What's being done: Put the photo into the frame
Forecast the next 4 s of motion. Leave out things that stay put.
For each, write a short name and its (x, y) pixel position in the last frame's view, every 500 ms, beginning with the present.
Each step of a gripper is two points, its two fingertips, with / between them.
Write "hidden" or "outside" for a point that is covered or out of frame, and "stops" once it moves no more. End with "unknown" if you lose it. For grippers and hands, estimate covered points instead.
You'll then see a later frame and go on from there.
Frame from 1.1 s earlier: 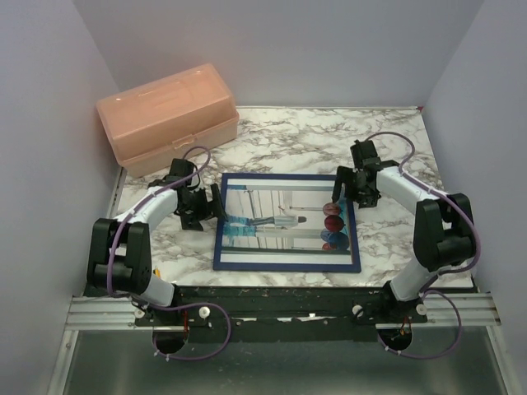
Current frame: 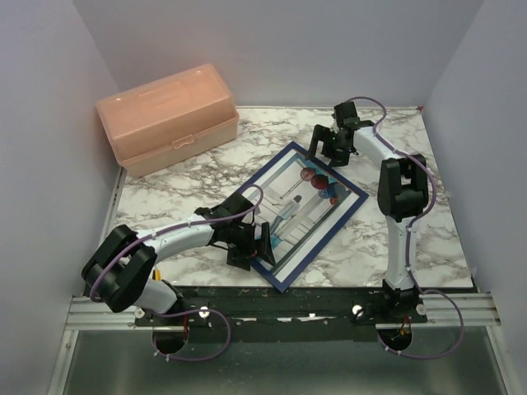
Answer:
robot's left gripper: (251, 268)/(275, 262) (248, 259)/(272, 256) (253, 200)/(276, 192) (242, 194)/(266, 186) (226, 207)/(250, 197) (225, 225)/(249, 216) (223, 199)/(244, 194) (186, 183)/(210, 180) (167, 190)/(196, 188)
robot's right gripper: (306, 159)/(328, 166) (329, 163)/(354, 173) (326, 227)/(352, 238) (327, 234)/(334, 236) (334, 210)/(337, 210) (331, 193)/(346, 192) (326, 175)/(353, 178) (346, 176)/(372, 183) (358, 200)/(384, 205)

